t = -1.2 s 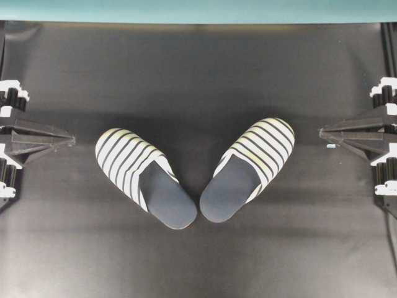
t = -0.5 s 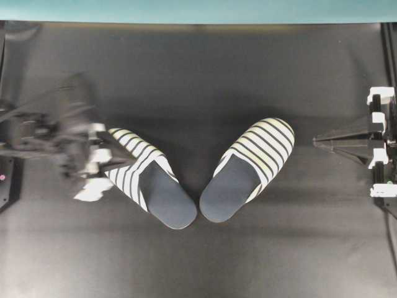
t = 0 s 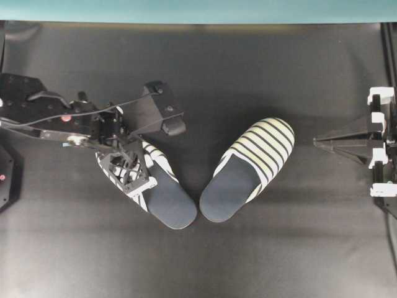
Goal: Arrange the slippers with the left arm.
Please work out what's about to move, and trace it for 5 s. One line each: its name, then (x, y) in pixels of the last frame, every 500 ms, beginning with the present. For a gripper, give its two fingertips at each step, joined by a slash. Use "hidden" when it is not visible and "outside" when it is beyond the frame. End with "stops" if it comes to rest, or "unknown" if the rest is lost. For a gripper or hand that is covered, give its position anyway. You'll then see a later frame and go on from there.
striped slipper: (145, 178) (145, 178) (145, 178) (142, 174) (159, 174) (169, 168) (168, 167) stops
left gripper: (130, 146)/(141, 169) (134, 148)/(144, 169) (135, 151)/(142, 166) (133, 153)/(137, 160) (154, 150)/(154, 157) (162, 145)/(161, 153) (160, 146)/(160, 154) (159, 147)/(159, 155) (163, 135)/(160, 163) (180, 134)/(166, 161) (211, 142)/(199, 164)

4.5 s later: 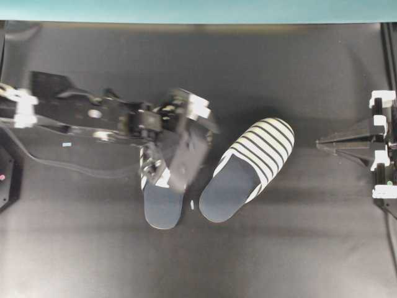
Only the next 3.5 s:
striped slipper: (248, 169) (248, 169) (249, 169) (242, 171) (230, 164) (216, 163) (214, 164) (212, 164)
left gripper: (181, 134)/(166, 161) (212, 142)/(200, 165) (243, 151)/(234, 168) (237, 152)/(233, 159) (225, 145)/(223, 153) (211, 145)/(211, 152) (209, 143)/(210, 155) (205, 138)/(210, 160)

